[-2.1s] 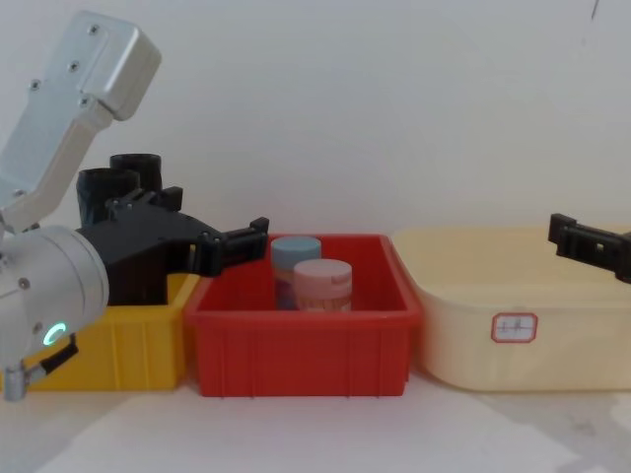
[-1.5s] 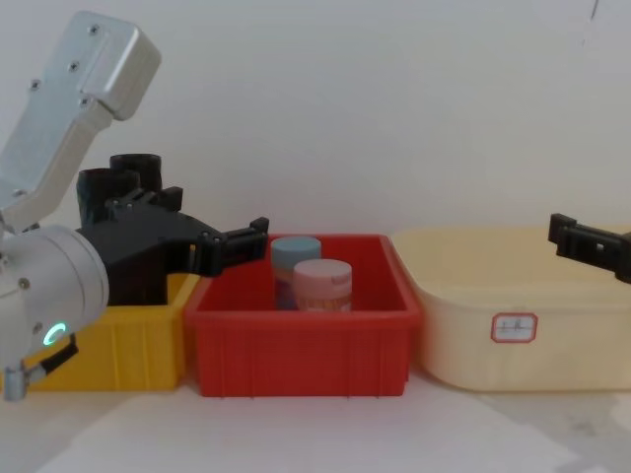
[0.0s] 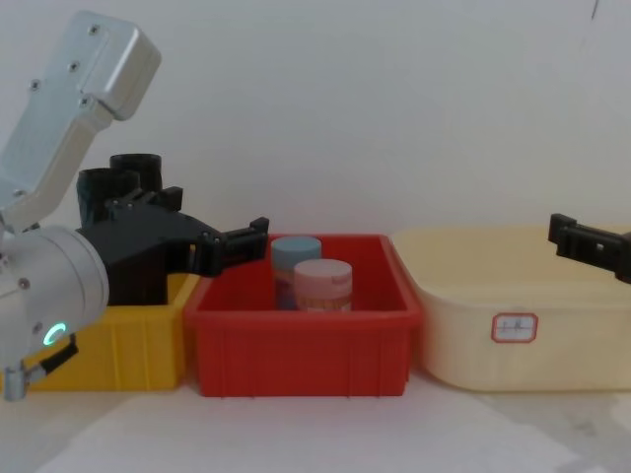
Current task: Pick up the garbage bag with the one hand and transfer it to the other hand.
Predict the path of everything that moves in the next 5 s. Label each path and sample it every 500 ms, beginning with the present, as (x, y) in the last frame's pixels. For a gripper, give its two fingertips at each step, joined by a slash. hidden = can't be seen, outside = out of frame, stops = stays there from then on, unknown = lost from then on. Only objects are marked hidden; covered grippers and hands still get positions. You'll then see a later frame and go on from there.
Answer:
robot's left gripper: (183, 196)/(264, 230) (183, 196)/(264, 230) (183, 196)/(264, 230) (173, 200)/(256, 234) (82, 213)/(171, 243) (3, 206)/(90, 236) outside/(75, 246) outside/(67, 267) outside/(68, 270) (11, 255)/(89, 282) (50, 260)/(124, 283)

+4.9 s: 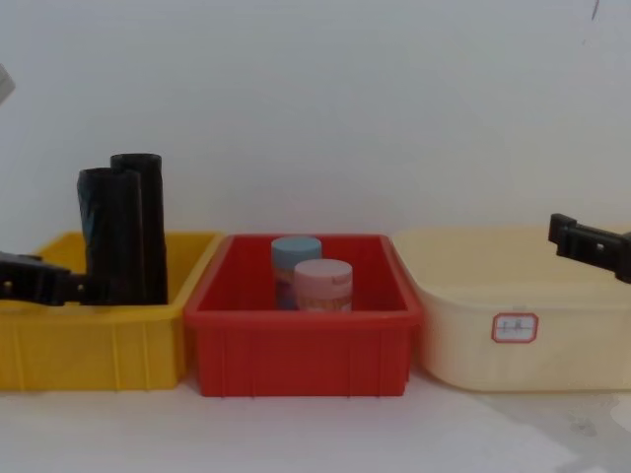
robot's left gripper: (41, 262)/(116, 286) (65, 252)/(138, 274) (83, 252)/(155, 274) (95, 256)/(166, 277) (110, 260)/(158, 274) (117, 262)/(153, 273) stops
robot's right gripper: (550, 217)/outside (550, 217)/outside (550, 217)/outside (550, 217)/outside (550, 217)/outside (528, 229)/(612, 216) (446, 229)/(518, 219) (357, 209)/(426, 196) (307, 215)/(375, 199) (284, 234)/(351, 219) (275, 262)/(340, 246)

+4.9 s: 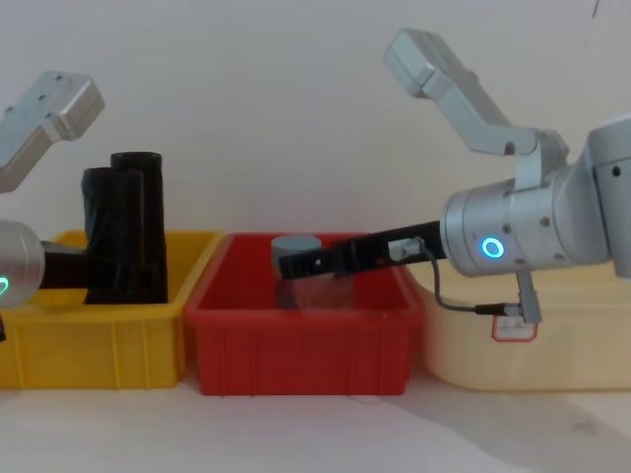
pink-lidded toothpick jar: (323, 309) (323, 309) (323, 309) (324, 308) (358, 261) (413, 183) (468, 105) (566, 124) (614, 166) (591, 245) (565, 278)
robot's right gripper: (276, 257)/(342, 241) (276, 274)/(341, 258) (283, 277)/(334, 264) (288, 277)/(330, 266) (293, 250)/(336, 239) (341, 154)/(387, 144) (436, 70)/(486, 60) (537, 68)/(592, 57) (586, 144)/outside (572, 173)/outside (566, 183)/outside

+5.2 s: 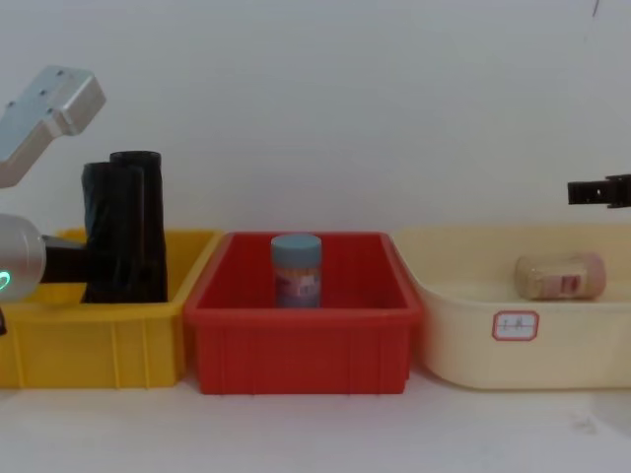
black garbage bag roll: (114, 257) (101, 173) (103, 96) (162, 81) (232, 81) (299, 90) (348, 102) (368, 117) (388, 132) (401, 142) (401, 143)
robot's left gripper: (118, 257)/(151, 267) (106, 173)/(141, 182) (110, 95)/(147, 102) (174, 86)/(206, 92) (245, 90)/(274, 93) (319, 98)/(345, 100) (387, 119)/(409, 122) (416, 146)/(436, 153) (423, 154)/(442, 162) stops
robot's right gripper: (566, 184)/outside (566, 186)/outside (561, 179)/outside (532, 151)/(605, 140) (491, 123)/(555, 114) (452, 93)/(506, 90) (455, 45)/(499, 53) (456, 38)/(496, 39) (432, 88)/(472, 75) (414, 91)/(452, 80) (399, 88)/(435, 81)

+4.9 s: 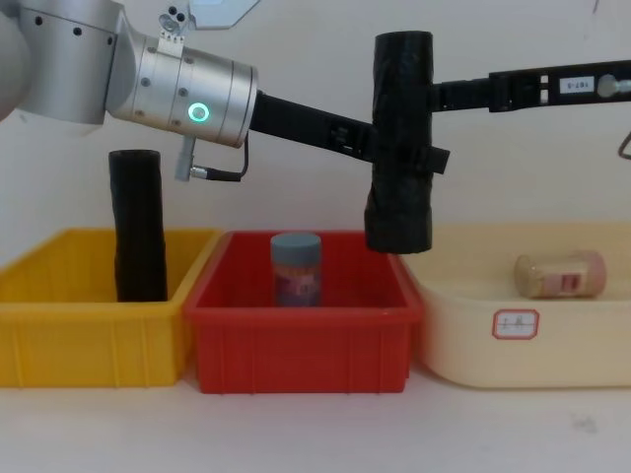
robot's right gripper: (402, 90)/(438, 82) (392, 76)/(427, 72) (378, 68)/(413, 65) (364, 68)/(399, 64) (353, 71)/(389, 67) (343, 74)/(380, 68) (341, 76)/(377, 70) (347, 74)/(368, 71) stops

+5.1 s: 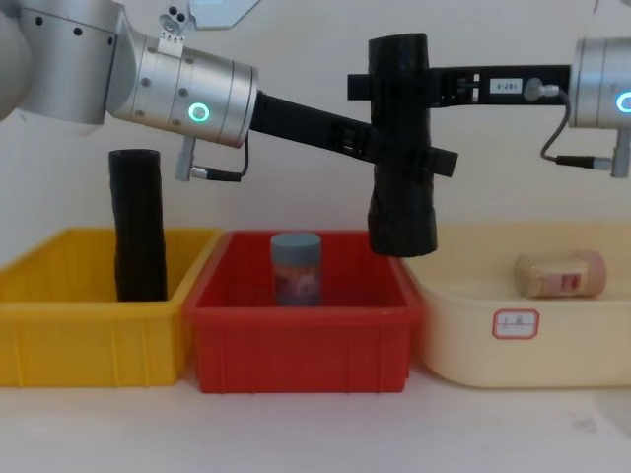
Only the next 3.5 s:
black garbage bag roll: (401, 146) (422, 137) (475, 135) (535, 137) (597, 182) (629, 268) (629, 302) (629, 302)
robot's right gripper: (347, 75)/(367, 72) (369, 68)/(391, 64) (420, 71)/(446, 66) (480, 80)/(510, 73) (546, 87)/(580, 78) (607, 95)/outside outside outside

